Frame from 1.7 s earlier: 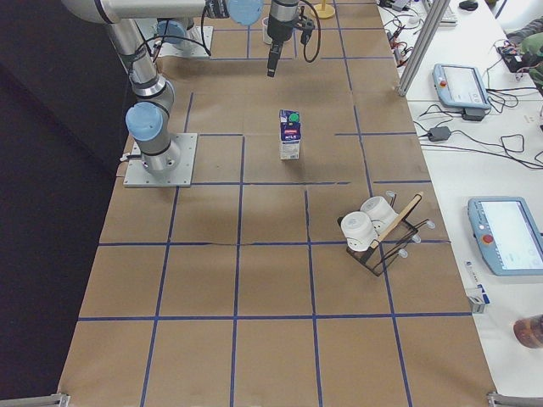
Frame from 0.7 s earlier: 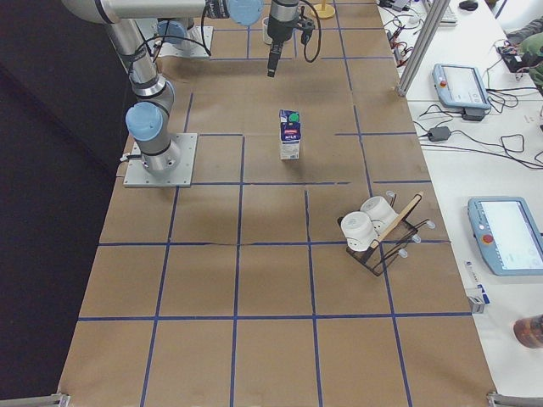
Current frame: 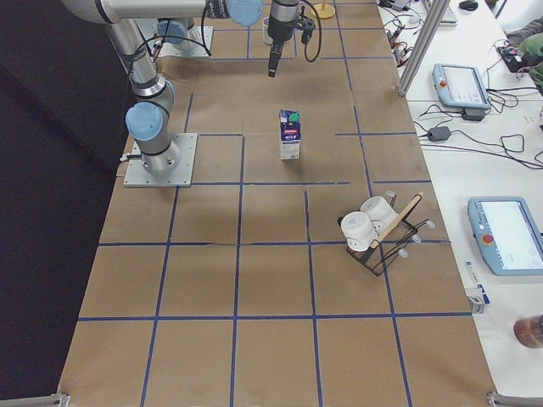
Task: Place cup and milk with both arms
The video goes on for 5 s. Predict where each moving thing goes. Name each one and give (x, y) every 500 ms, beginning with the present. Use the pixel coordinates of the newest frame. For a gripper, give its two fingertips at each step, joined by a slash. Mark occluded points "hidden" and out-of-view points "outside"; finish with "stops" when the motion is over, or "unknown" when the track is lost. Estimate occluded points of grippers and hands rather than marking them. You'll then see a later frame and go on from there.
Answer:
white mug: (272, 31) (272, 31) (272, 31) (272, 31) (272, 31) hidden hidden hidden (299, 41) (313, 53) (318, 63)
robot's left gripper: outside outside/(279, 7) (279, 5)/(278, 15) (279, 12)/(278, 22) (274, 16)/(273, 26) (270, 20)/(269, 29) (270, 26)/(269, 28) (279, 22)/(279, 22) (294, 28)/(294, 28) (311, 44)/(311, 45) (319, 58)/(319, 58)

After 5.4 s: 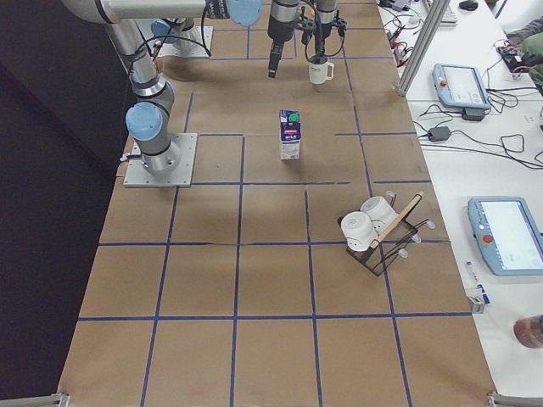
robot's left gripper: (317, 63)/(317, 63) (318, 67)/(318, 67) (317, 68)/(317, 69) (315, 65)/(317, 71) (315, 58)/(317, 70) (311, 43)/(314, 55) (289, 9)/(291, 21) outside outside outside outside
robot's right gripper: (276, 61)/(271, 77) (276, 61)/(271, 77) (276, 61)/(271, 77) (276, 61)/(271, 77) (276, 61)/(271, 77) (276, 61)/(271, 77) (279, 66)/(275, 83) (281, 83)/(279, 102) (291, 99)/(288, 117) (292, 111)/(292, 128) (292, 118)/(294, 135)

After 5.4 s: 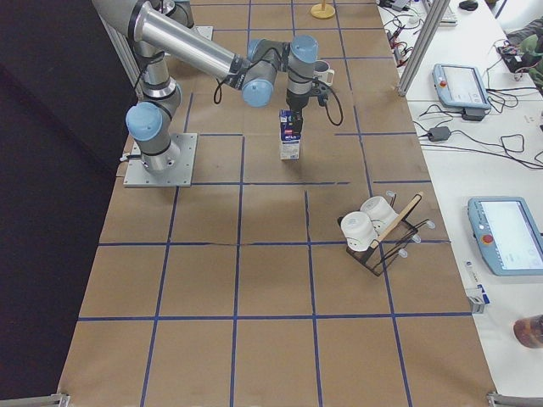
blue and white milk carton: (290, 135) (291, 134) (302, 122) (319, 104) (334, 87) (333, 84) stops
robot's right gripper: (292, 118)/(294, 135) (292, 121)/(293, 132) (297, 115)/(298, 123) (320, 94)/(322, 102) (337, 70)/(339, 76) (338, 64)/(339, 70) (335, 66)/(336, 72) (334, 67)/(335, 74) (336, 60)/(338, 73) (329, 56)/(333, 70) (304, 62)/(306, 77)

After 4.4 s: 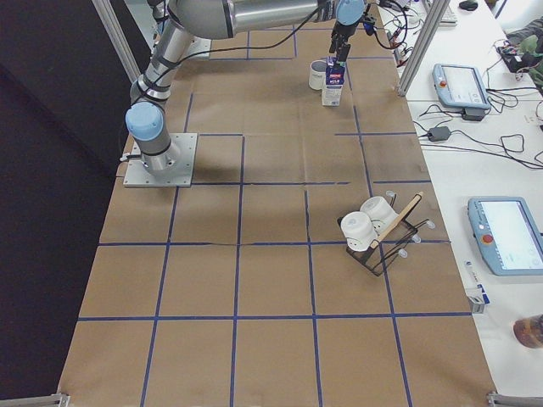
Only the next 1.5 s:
robot's right gripper: (331, 55)/(335, 69) (308, 61)/(311, 76) (283, 68)/(282, 83) (284, 67)/(283, 83)

